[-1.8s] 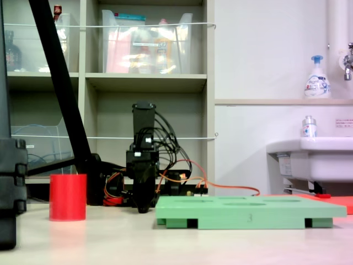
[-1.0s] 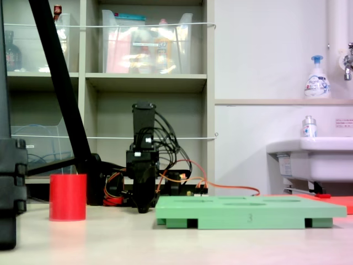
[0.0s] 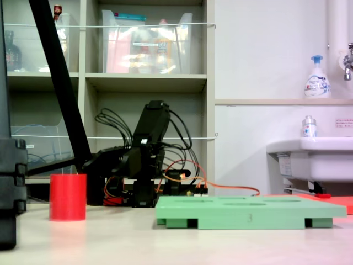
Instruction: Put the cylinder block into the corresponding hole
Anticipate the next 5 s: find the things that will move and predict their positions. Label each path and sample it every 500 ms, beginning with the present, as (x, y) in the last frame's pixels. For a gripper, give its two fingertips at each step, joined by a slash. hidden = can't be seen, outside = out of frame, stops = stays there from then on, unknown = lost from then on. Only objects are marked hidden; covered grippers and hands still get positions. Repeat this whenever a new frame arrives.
red cylinder block: (68, 197) (68, 197) (68, 197) (67, 197) (65, 198) (67, 197) (73, 197) (79, 196) (105, 170) (170, 128) (236, 134)
black robot gripper: (113, 171)/(84, 167) (101, 179)/(72, 175) (89, 186)/(60, 182) (83, 190)/(56, 186) (76, 194)/(52, 190) (74, 196)/(52, 192) (81, 195)/(57, 192) (88, 195)/(62, 191) (118, 170)/(85, 167) (191, 130)/(150, 127) (258, 136)/(223, 131)

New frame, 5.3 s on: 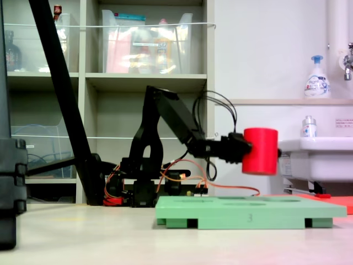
red cylinder block: (260, 151) (271, 166) (280, 177) (282, 183) (283, 192) (281, 197) stops
black robot gripper: (280, 153)/(251, 147) (291, 167)/(263, 163) (300, 178)/(274, 174) (302, 184)/(276, 180) (298, 190)/(268, 188) (270, 176)/(235, 178) (225, 139)/(222, 138) (145, 134)/(141, 130) (132, 186)/(131, 183) (138, 212)/(138, 209) (141, 212)/(141, 210)

